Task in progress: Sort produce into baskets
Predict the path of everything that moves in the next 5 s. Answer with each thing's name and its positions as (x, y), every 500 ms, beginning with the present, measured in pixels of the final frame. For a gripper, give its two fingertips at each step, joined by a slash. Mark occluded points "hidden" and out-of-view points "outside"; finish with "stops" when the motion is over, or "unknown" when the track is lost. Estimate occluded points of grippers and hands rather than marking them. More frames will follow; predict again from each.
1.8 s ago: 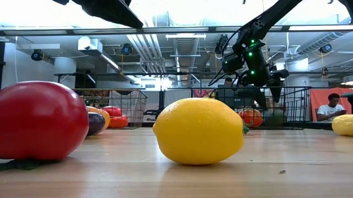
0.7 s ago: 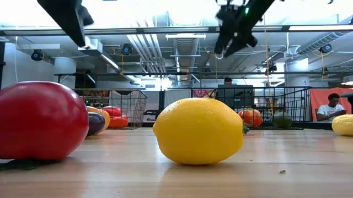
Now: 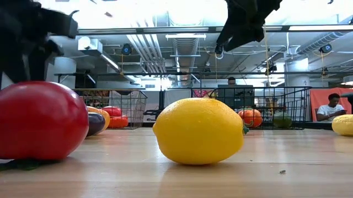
purple eggplant: (62, 123) (62, 123) (62, 123) (64, 113) (78, 71) (91, 61) (85, 80) (84, 90) (82, 91) stops
robot's left gripper: (38, 92)/(25, 92) (45, 117)/(30, 122) (47, 125)/(35, 130) (41, 124)/(36, 125) (74, 59)/(71, 59) (92, 52)/(93, 53) (84, 78)/(86, 79) (79, 88)/(80, 90) (77, 87)/(77, 88) (75, 89)/(74, 90) (79, 92)/(79, 93)
robot's right gripper: (218, 44)/(225, 51) (218, 47)/(225, 54) (217, 47)/(225, 54) (218, 47)/(224, 54) (218, 47)/(224, 54) (218, 47)/(224, 54) (218, 49)/(225, 55) (219, 50)/(226, 57) (221, 55)/(228, 60) (223, 58)/(230, 64) (223, 58)/(230, 64)

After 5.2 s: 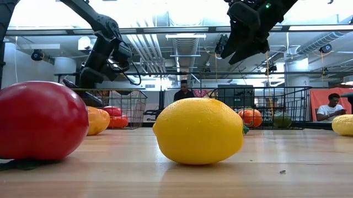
robot's left gripper: (80, 92)/(81, 94) (82, 93)/(82, 94) (82, 93)/(83, 95) (83, 92)/(84, 96) (94, 79)/(98, 83) (104, 62)/(106, 63) (99, 59)/(96, 57) (95, 50)/(83, 45) (67, 39)/(44, 30) (50, 6)/outside (51, 9)/outside
robot's right gripper: (222, 58)/(230, 64) (222, 58)/(230, 64) (222, 58)/(230, 64) (222, 58)/(230, 64) (223, 58)/(230, 64) (225, 56)/(231, 62) (231, 38)/(231, 51) (231, 24)/(228, 43) (166, 31)/(169, 50) (71, 27)/(103, 56) (20, 69)/(76, 89)

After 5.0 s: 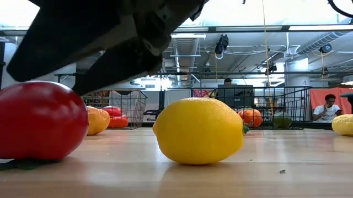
dark red tomato: (39, 121) (38, 119) (37, 117) hidden hidden hidden hidden hidden hidden (167, 0) hidden
robot's left gripper: (51, 9)/outside (55, 9)/outside (59, 9)/outside outside outside outside outside outside outside outside outside
robot's right gripper: (20, 69)/(76, 89) outside/(62, 114) (16, 99)/(64, 107) outside/(122, 35) outside outside outside outside outside outside/(160, 5) outside/(166, 1)

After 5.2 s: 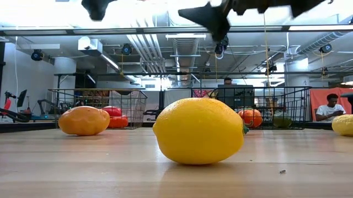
dark red tomato: hidden (145, 0) (147, 0) hidden hidden hidden (205, 12) (226, 60) (236, 93) (234, 99) (231, 99)
robot's right gripper: outside/(178, 11) outside outside outside outside outside outside (225, 61)/(238, 62) (231, 89)/(243, 88) (231, 95)/(241, 96) (228, 94)/(238, 96)

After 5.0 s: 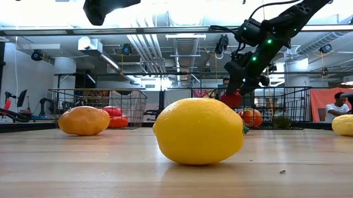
dark red tomato: (231, 99) (232, 106) (234, 113) (234, 116) stops
orange-red round fruit: (250, 118) (255, 118) (260, 117) stops
robot's right gripper: (228, 94)/(238, 96) (231, 100)/(243, 101) (232, 114)/(242, 116) (230, 112)/(241, 114) (229, 112)/(242, 114) (230, 93)/(243, 96) (237, 77)/(247, 81) (238, 96)/(240, 96) (230, 101)/(230, 101) (229, 105)/(229, 105) (230, 107)/(230, 107)

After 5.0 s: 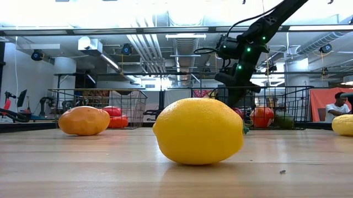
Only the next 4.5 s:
dark red tomato: (233, 117) (235, 117) (242, 117) stops
robot's left gripper: outside outside outside outside outside outside outside outside outside (149, 7)/outside
robot's right gripper: (230, 107)/(230, 107) (235, 107)/(235, 107) (242, 106)/(242, 106) (247, 100)/(247, 100) (260, 102)/(260, 102) (262, 105)/(262, 105) (266, 107)/(266, 107) (271, 106)/(271, 106) (252, 82)/(252, 82) (225, 40)/(225, 40)

